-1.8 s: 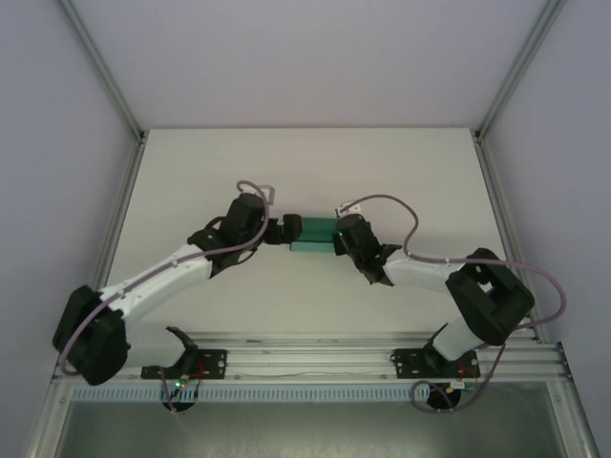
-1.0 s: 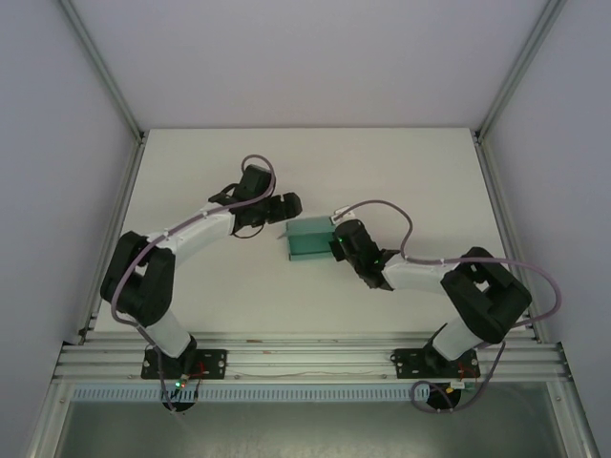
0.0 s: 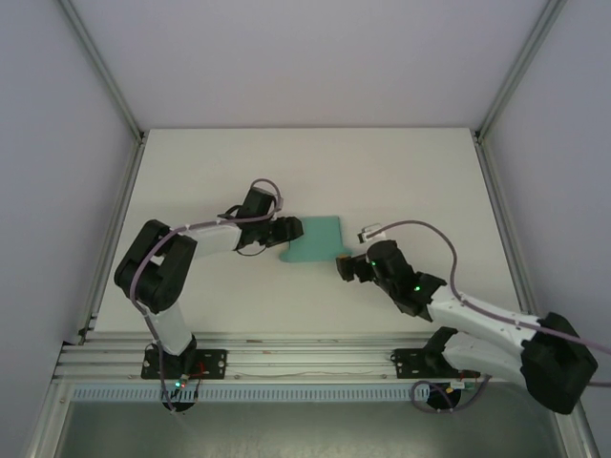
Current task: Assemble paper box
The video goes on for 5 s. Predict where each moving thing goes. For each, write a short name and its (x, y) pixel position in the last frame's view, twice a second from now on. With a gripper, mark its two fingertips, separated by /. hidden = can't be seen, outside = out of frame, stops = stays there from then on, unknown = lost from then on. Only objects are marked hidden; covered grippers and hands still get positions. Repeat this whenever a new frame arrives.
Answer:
teal paper box: (314, 239) (316, 235) (316, 234) (317, 232) (317, 229) (321, 224) (326, 223) (324, 228) (322, 233) (324, 237) (319, 242)
robot's left gripper: (289, 234)/(303, 231) (296, 229)/(306, 227) (297, 223)/(301, 221) (295, 223)/(298, 221) (294, 222)/(296, 221) (273, 200)/(295, 199) (300, 204)/(317, 237) (307, 216)/(319, 252) (306, 225)/(312, 251) (309, 233)/(312, 248) (306, 237)/(308, 252)
robot's right gripper: (336, 262)/(365, 243) (337, 230)/(370, 222) (332, 227)/(361, 228) (325, 225)/(346, 230) (317, 217)/(326, 222) (322, 211)/(329, 216) (325, 212)/(332, 222) (324, 215)/(329, 228) (321, 224)/(325, 238) (323, 229)/(328, 244) (326, 217)/(340, 248)

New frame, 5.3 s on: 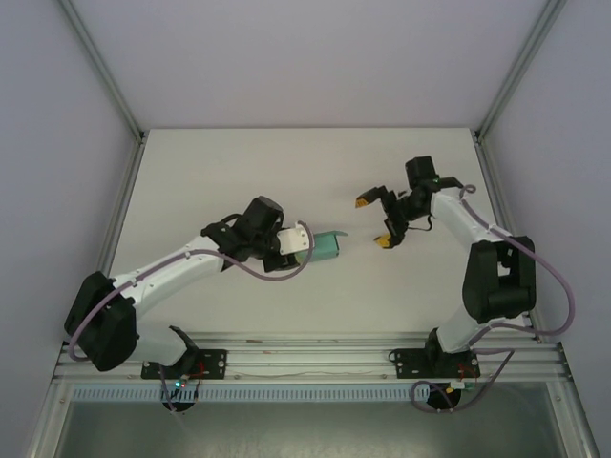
robot's left gripper: (299, 244)/(301, 259) (303, 245)/(304, 258) (306, 243)/(306, 256) (309, 244)/(308, 256) (310, 243)/(310, 255) (311, 240)/(312, 252) (312, 238)/(314, 250) (312, 238)/(314, 250) (306, 229)/(315, 254) (301, 215)/(318, 244) (274, 235)/(289, 246)
robot's right gripper: (351, 207)/(369, 233) (368, 206)/(395, 199) (359, 242)/(372, 211) (350, 241)/(358, 212) (340, 237)/(343, 227) (340, 231)/(340, 230) (338, 230)/(338, 230) (339, 233)/(339, 233) (338, 235)/(339, 234) (334, 237)/(334, 236) (330, 234)/(330, 234)

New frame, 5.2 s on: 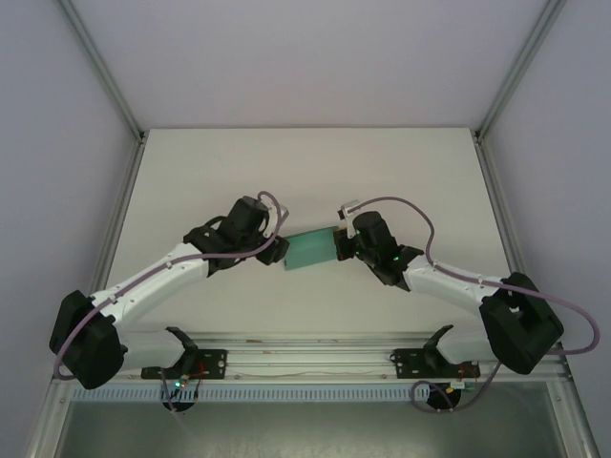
teal paper box: (310, 248) (309, 248) (308, 247) (306, 248) (309, 250) (311, 253) (316, 254) stops
robot's left gripper: (273, 235)/(287, 244) (281, 236)/(287, 240) (284, 236)/(286, 237) (282, 238)/(283, 238) (283, 242)/(285, 242) (287, 242)/(289, 242) (291, 242)/(293, 243) (291, 242)/(295, 243) (282, 247)/(295, 252) (278, 245)/(310, 258) (265, 247)/(294, 250)
robot's right gripper: (329, 234)/(330, 234) (330, 236)/(330, 236) (330, 237)/(330, 237) (327, 243)/(327, 243) (328, 243)/(328, 243) (327, 250)/(336, 244) (329, 242)/(346, 234) (337, 239)/(350, 235) (336, 244)/(348, 241) stops

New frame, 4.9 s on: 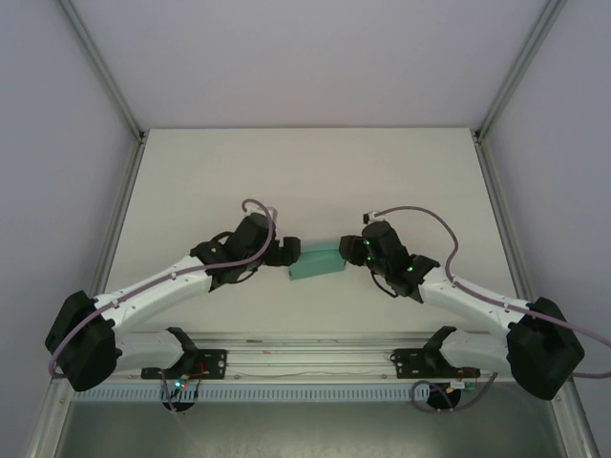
teal paper box: (316, 260) (315, 258) (314, 257) (314, 256) (314, 256) (313, 257) (313, 258) (313, 258) (312, 252) (314, 243) (316, 235)
robot's left gripper: (267, 242)/(298, 246) (278, 255)/(294, 256) (287, 256)/(291, 256) (287, 250)/(293, 250) (273, 245)/(300, 249) (259, 230)/(291, 234) (213, 223)/(247, 216) (204, 232)/(237, 222) (205, 236)/(238, 226) stops
robot's right gripper: (336, 245)/(348, 243) (336, 249)/(346, 247) (335, 247)/(338, 246) (335, 246)/(341, 245) (333, 248)/(348, 246) (320, 246)/(347, 229) (314, 260)/(313, 224) (312, 271)/(301, 240) (306, 265)/(300, 245) (310, 248)/(307, 235) (312, 234)/(307, 217)

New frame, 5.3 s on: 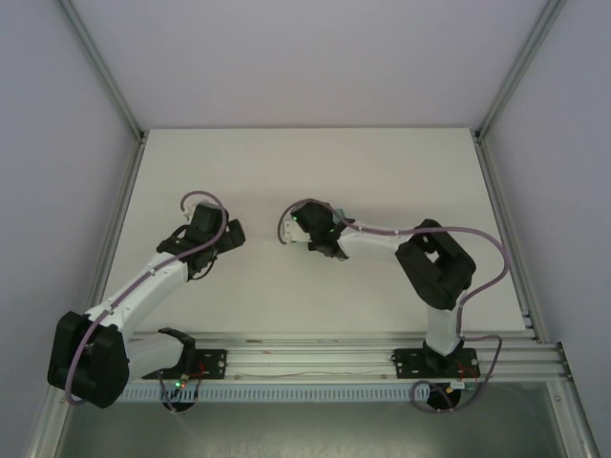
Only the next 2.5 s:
robot's left gripper: (203, 239)/(237, 229) (205, 239)/(238, 230) (190, 223)/(225, 213) (169, 216)/(204, 208) stops
robot's right gripper: (312, 235)/(306, 213) (312, 259)/(308, 225) (324, 238)/(342, 204) (403, 219)/(439, 216) (407, 210)/(441, 211) (414, 210)/(447, 213)

